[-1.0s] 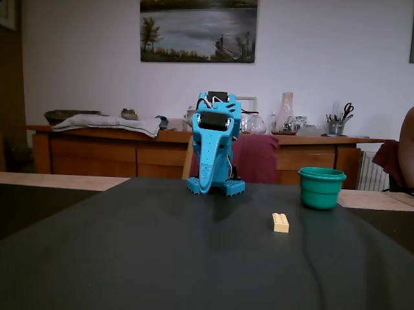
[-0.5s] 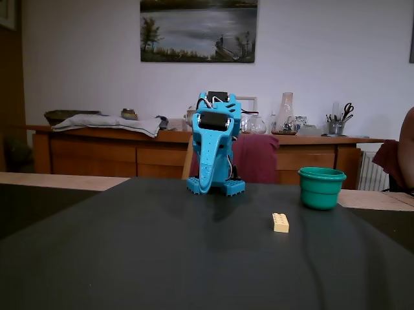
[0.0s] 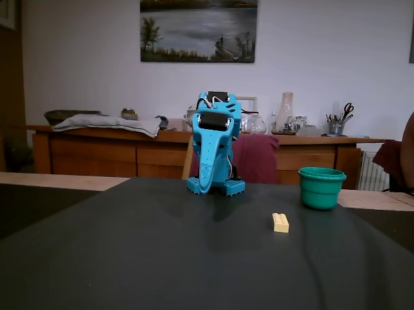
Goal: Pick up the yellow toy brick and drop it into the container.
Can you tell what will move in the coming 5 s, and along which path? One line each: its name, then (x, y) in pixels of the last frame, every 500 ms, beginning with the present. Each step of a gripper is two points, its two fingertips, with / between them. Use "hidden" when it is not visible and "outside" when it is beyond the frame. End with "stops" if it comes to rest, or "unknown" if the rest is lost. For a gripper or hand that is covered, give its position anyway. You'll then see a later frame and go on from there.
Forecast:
yellow toy brick: (281, 223) (281, 223) (281, 223) (281, 223) (281, 223) (281, 223) (281, 223) (281, 223) (281, 223) (281, 223) (274, 216)
gripper: (204, 188)/(204, 188) (204, 188)/(204, 188) (204, 188)/(204, 188) (236, 159)/(236, 159) (257, 171)/(257, 171) (255, 198)/(255, 198) (257, 203)/(288, 206) (261, 214)/(293, 217) (270, 218)/(302, 220) (267, 220)/(296, 222) (267, 219)/(274, 219)

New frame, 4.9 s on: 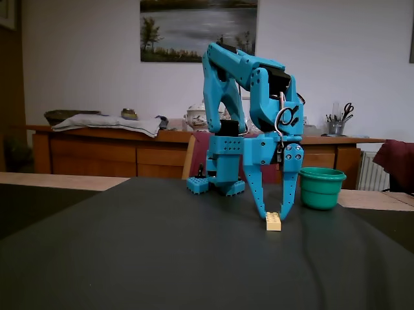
yellow toy brick: (273, 222) (279, 193) (296, 173) (312, 153) (322, 152) hidden hidden hidden hidden hidden hidden
gripper: (267, 219)/(274, 220) (275, 192)/(281, 192) (303, 154)/(309, 153) (305, 152)/(310, 152) (314, 151)/(318, 150) (313, 152)/(322, 150) (284, 89)/(285, 89) (203, 85)/(203, 85) (196, 145)/(196, 145) (191, 190)/(191, 190) (191, 190)/(191, 190)

